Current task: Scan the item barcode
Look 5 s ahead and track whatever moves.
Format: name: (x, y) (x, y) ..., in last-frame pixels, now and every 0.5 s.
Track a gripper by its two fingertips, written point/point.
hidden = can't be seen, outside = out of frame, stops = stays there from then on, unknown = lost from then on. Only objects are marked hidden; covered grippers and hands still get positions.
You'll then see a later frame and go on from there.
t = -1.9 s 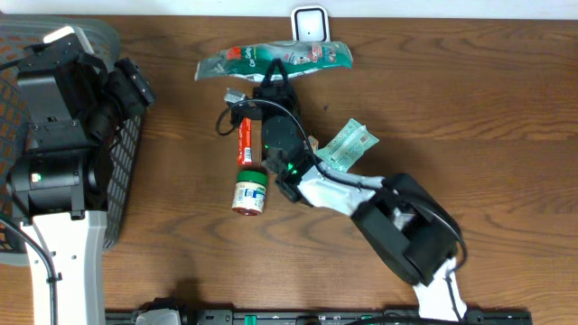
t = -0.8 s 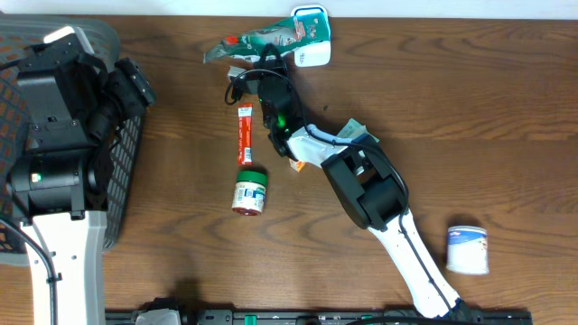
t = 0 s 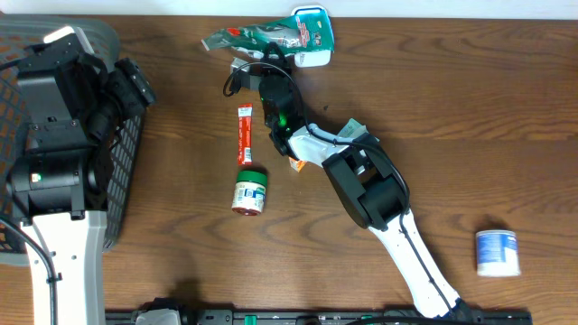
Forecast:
green 3M glove package: (273, 35) (278, 35) (447, 125) hidden (544, 272) (537, 260) (533, 202) hidden hidden hidden hidden
white tub with blue label: (498, 253) (518, 255) (538, 253) (558, 253) (569, 248) (568, 221) (564, 194) (561, 187) (562, 194) (567, 212) (553, 211)
robot's right gripper: (275, 45)/(275, 45) (279, 42)/(279, 42) (419, 2)/(419, 2) outside outside (573, 271)/(573, 271) (564, 209)/(564, 209) outside outside outside outside

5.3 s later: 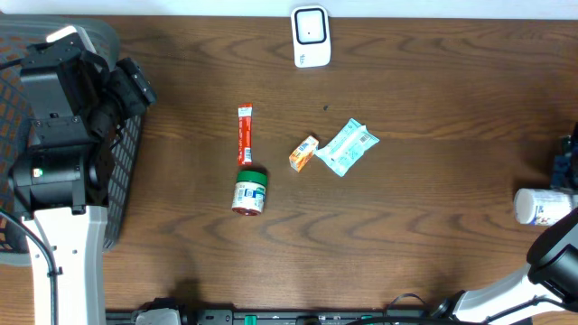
green 3M glove package: hidden (563, 165) (547, 172) stops
white tub with blue label: (542, 207) (527, 201) (522, 200) (525, 207) (528, 218) (531, 231) (535, 250) (536, 258) (536, 255) (536, 250) (534, 250)
robot's right gripper: (573, 190)/(576, 191) (543, 167)/(550, 168) (540, 154)/outside (544, 142)/outside (524, 160)/(570, 180) (518, 182)/(555, 214) (561, 216)/(571, 265) (527, 234)/(533, 276) (536, 231)/(543, 273) (541, 228)/(548, 270) (535, 230)/(541, 269)

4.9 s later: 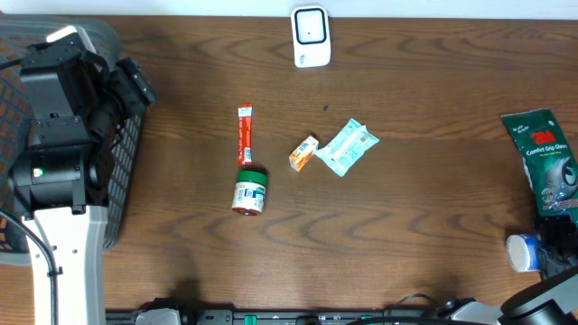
white tub with blue label: (536, 252) (528, 245) (449, 227) (370, 209) (305, 196) (298, 200) stops
robot's left gripper: (94, 87)/(136, 67) (94, 87)/(136, 67) (94, 87)/(136, 67) (94, 87)/(136, 67) (94, 87)/(136, 67) (94, 87)/(136, 67) (94, 87)/(136, 67) (94, 87)/(136, 67) (94, 87)/(136, 67) (94, 87)/(136, 66) (135, 80)/(166, 70)
robot's right gripper: (537, 230)/(543, 270) (528, 227)/(534, 258) (484, 192)/(500, 218) (358, 161)/(384, 171) (284, 196)/(313, 194) (277, 204)/(313, 196) (275, 207)/(316, 197) (282, 182)/(326, 172) (333, 135)/(378, 140) (355, 140)/(379, 151) (352, 164)/(367, 173)

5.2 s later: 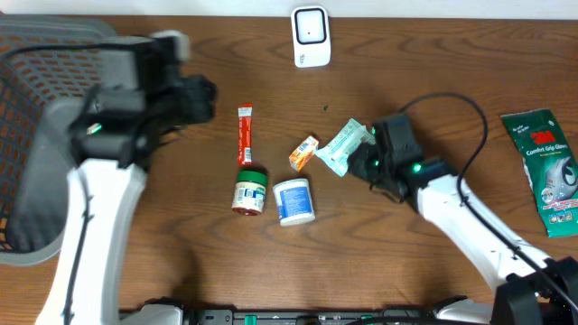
light teal wipes packet: (346, 147) (348, 147) (350, 146) (352, 148) (357, 148) (357, 149) (355, 149) (355, 150) (358, 153) (363, 156) (363, 116)
robot's left gripper: (195, 91)/(214, 89) (262, 119)/(265, 120) (261, 120)/(265, 121) (273, 123)/(277, 124) (324, 146)/(327, 147) (344, 139)/(347, 139) (340, 149)/(343, 150) (340, 149)/(343, 150) (339, 149)/(342, 149) (342, 142)/(344, 143) (285, 79)/(290, 79)
robot's right gripper: (350, 161)/(364, 168) (350, 128)/(350, 128) (332, 150)/(332, 150) (338, 149)/(355, 152) (389, 131)/(427, 134) (389, 143)/(414, 147) (377, 148)/(395, 151) (361, 154)/(370, 156) (356, 160)/(361, 161) (369, 166)/(369, 166) (378, 130)/(378, 130)

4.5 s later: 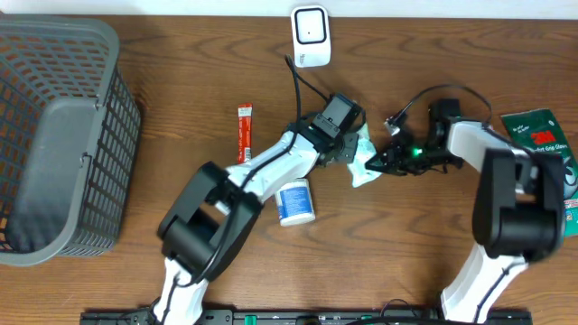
light teal wipes packet: (363, 156) (363, 116) (334, 92) (336, 77) (337, 63) (331, 38) (327, 22) (331, 24) (329, 27) (325, 28) (325, 19)
robot's left gripper: (342, 142)/(344, 143) (285, 79)/(290, 79) (139, 85)/(179, 71) (134, 91)/(175, 75) stops
robot's right gripper: (369, 166)/(369, 166) (378, 130)/(378, 130) (361, 106)/(361, 106) (361, 90)/(361, 90) (359, 72)/(359, 72) (347, 42)/(347, 42) (339, 9)/(339, 9) (345, 31)/(345, 31) (342, 34)/(342, 34) (342, 28)/(342, 28) (344, 17)/(344, 17)

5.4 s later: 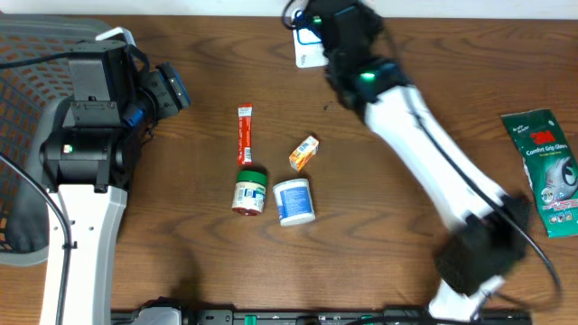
light teal wipes packet: hidden (472, 102) (480, 125) (493, 163) (496, 171) stops
robot's right gripper: (362, 15)/(362, 15) (450, 97)/(450, 97) (496, 137)/(496, 137) (489, 150)/(530, 161) (482, 135)/(520, 149) (418, 137)/(441, 149) (336, 150)/(371, 149) (279, 184)/(312, 173) (252, 201)/(278, 187) (261, 221)/(284, 207) (269, 220)/(294, 205)

